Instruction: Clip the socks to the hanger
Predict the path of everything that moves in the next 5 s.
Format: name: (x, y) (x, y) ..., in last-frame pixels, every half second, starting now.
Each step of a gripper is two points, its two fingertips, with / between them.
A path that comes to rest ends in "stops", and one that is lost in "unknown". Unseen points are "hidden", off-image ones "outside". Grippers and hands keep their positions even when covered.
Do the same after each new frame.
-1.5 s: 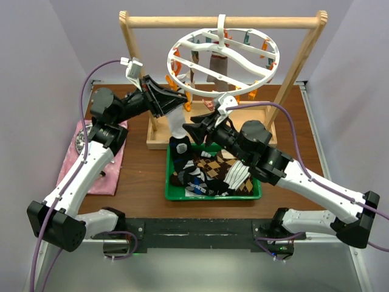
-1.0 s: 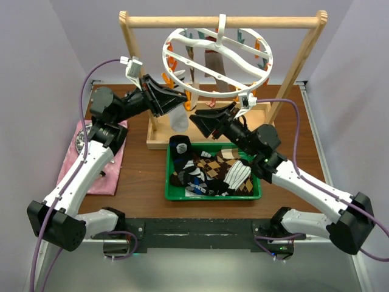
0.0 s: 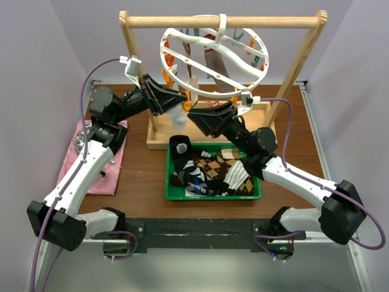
white round clip hanger: (215, 58) (216, 59) (217, 60) (223, 62) (228, 63) (228, 63) (227, 63) (227, 63) (226, 63) (225, 61) (224, 59)
robot's left gripper: (185, 94)/(186, 96) (187, 96)/(188, 97) (186, 95)/(188, 97) (176, 86)/(186, 93) (172, 86)/(184, 91) (172, 86)/(184, 90) (174, 85)/(184, 89) (177, 83)/(186, 88) (177, 87)/(186, 93) (174, 88)/(183, 95) (172, 95)/(183, 106)
robot's right gripper: (188, 113)/(190, 109) (186, 112)/(188, 109) (185, 107)/(186, 105) (177, 105)/(180, 102) (182, 105)/(185, 102) (178, 103)/(181, 100) (177, 109)/(187, 101) (186, 118)/(198, 108) (201, 120)/(213, 107) (207, 91)/(228, 85) (208, 93)/(228, 87)

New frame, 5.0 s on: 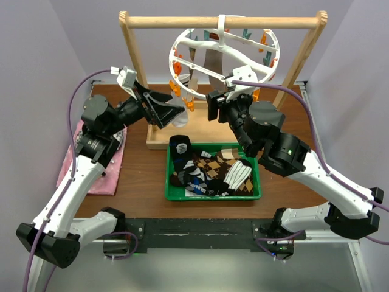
robot's left gripper: (172, 96)/(183, 107) (184, 96)/(195, 108) (191, 127)/(177, 144) (177, 101)/(184, 122) (176, 120)/(196, 129) (183, 103)/(206, 112) (186, 99)/(208, 105) (192, 96)/(202, 99) (181, 92)/(185, 94) (177, 91)/(182, 93) (158, 91)/(181, 98)
robot's right gripper: (208, 93)/(227, 87) (206, 94)/(224, 88) (209, 97)/(227, 91) (206, 97)/(224, 90) (204, 97)/(221, 90) (201, 96)/(219, 90) (203, 97)/(220, 91) (201, 99)/(216, 93) (199, 103)/(215, 94) (236, 89)/(256, 83) (237, 86)/(258, 82)

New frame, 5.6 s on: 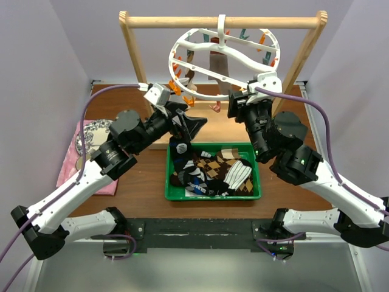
robot's left gripper: (187, 105)/(206, 118) (185, 102)/(207, 111) (190, 95)/(200, 99) (186, 93)/(191, 96) (182, 93)/(190, 96) (180, 92)/(190, 95) (169, 88)/(184, 91) (168, 87)/(184, 91) (162, 87)/(179, 91) (160, 89)/(176, 94) (158, 91)/(174, 95)
robot's right gripper: (230, 88)/(247, 85) (226, 90)/(240, 87) (225, 94)/(235, 91) (214, 98)/(229, 91) (184, 138)/(191, 129) (197, 132)/(207, 125) (212, 127)/(223, 117) (201, 128)/(214, 114) (201, 118)/(215, 105) (200, 112)/(212, 101) (205, 100)/(214, 93)

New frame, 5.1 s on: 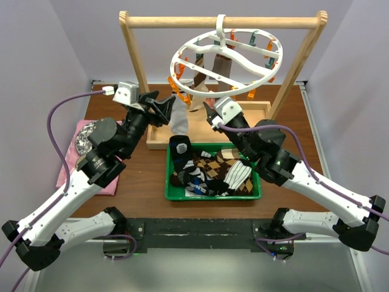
robot's left gripper: (158, 91)/(174, 95) (159, 96)/(175, 101) (160, 103)/(176, 110) (167, 101)/(183, 109) (169, 99)/(185, 107) (170, 98)/(185, 106) (173, 93)/(189, 101) (169, 90)/(185, 99) (167, 90)/(182, 98) (164, 89)/(180, 98) (163, 89)/(179, 98)
robot's right gripper: (204, 101)/(212, 94) (205, 101)/(209, 97) (206, 103)/(213, 97) (203, 105)/(215, 96) (198, 105)/(213, 92) (199, 115)/(214, 102) (190, 134)/(204, 120) (180, 134)/(196, 119) (194, 115)/(212, 102) (191, 109)/(208, 97) (196, 102)/(214, 91)

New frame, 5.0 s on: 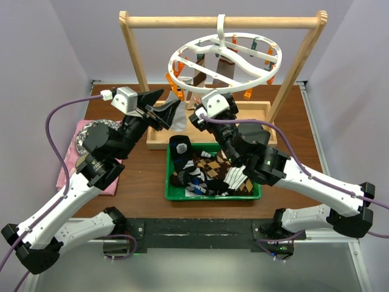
robot's left gripper: (163, 89)/(179, 98) (164, 91)/(180, 100) (164, 93)/(180, 102) (165, 94)/(181, 103) (157, 112)/(178, 126) (164, 135)/(181, 152) (162, 136)/(179, 150) (185, 148)/(191, 170) (189, 160)/(188, 183) (187, 165)/(183, 179) (188, 168)/(188, 169)
robot's right gripper: (196, 102)/(214, 91) (194, 102)/(210, 91) (193, 99)/(201, 94) (199, 101)/(205, 97) (202, 104)/(207, 101) (198, 104)/(203, 101) (196, 104)/(200, 102) (198, 104)/(203, 102) (199, 104)/(203, 102) (199, 104)/(203, 102) (202, 104)/(206, 102)

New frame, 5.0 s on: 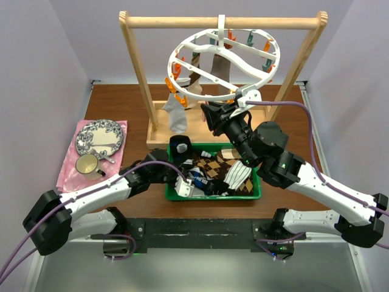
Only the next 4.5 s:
black sock with blue and white markings: (190, 166) (190, 166) (191, 166) (191, 166) (191, 165) (188, 158) (186, 138) (189, 146) (188, 150) (188, 151)
robot's left gripper: (187, 171)/(187, 171) (199, 159)/(194, 183) (215, 171)/(210, 192) (220, 172)/(216, 191) (216, 182)/(215, 187) (215, 173)/(215, 174) (194, 124)/(194, 125) (197, 133)/(197, 135) (193, 132)/(193, 133) (195, 134)/(195, 136)
robot's right gripper: (202, 104)/(206, 102) (202, 105)/(206, 103) (203, 105)/(207, 103) (204, 105)/(208, 103) (206, 105)/(209, 103) (205, 106)/(209, 104) (201, 107)/(205, 106) (195, 109)/(199, 107) (194, 110)/(197, 108) (191, 109)/(194, 107)

